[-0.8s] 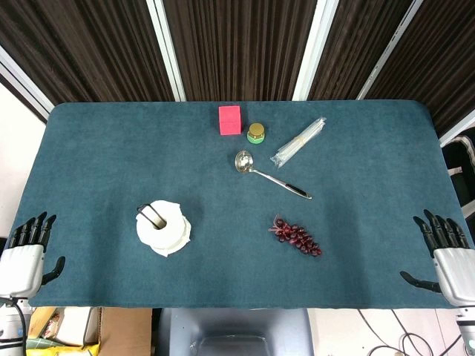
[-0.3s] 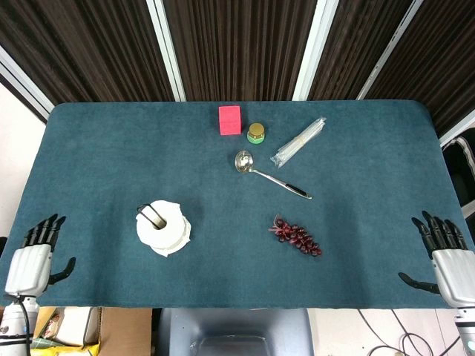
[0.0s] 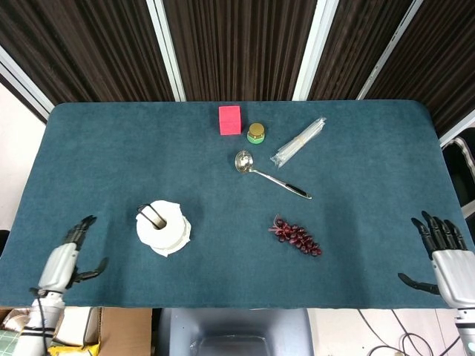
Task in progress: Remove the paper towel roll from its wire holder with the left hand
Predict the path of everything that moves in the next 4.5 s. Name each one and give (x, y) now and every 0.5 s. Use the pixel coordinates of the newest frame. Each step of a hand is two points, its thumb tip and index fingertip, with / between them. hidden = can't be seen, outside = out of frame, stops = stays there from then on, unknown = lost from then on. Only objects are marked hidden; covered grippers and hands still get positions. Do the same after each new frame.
white paper towel roll: (163, 228) (163, 228) (173, 226) (169, 225) (149, 205) (114, 183) (82, 197) (71, 225) (77, 236) (79, 241)
black wire holder: (163, 228) (163, 228) (171, 227) (170, 228) (164, 217) (160, 210) stops
left robot hand: (106, 259)/(95, 218) (158, 248)/(148, 208) (174, 245)/(163, 206) (168, 241)/(161, 208) (150, 226)/(145, 191) (118, 212)/(112, 171) (89, 222)/(81, 183) (79, 240)/(67, 210) (83, 248)/(66, 217) (85, 252)/(64, 219)
right robot hand: (399, 274)/(412, 219) (401, 272)/(418, 216) (403, 272)/(422, 216) (402, 273)/(420, 216) (401, 273)/(418, 217) (400, 273)/(417, 217) (399, 273)/(415, 217) (397, 274)/(412, 218) stops

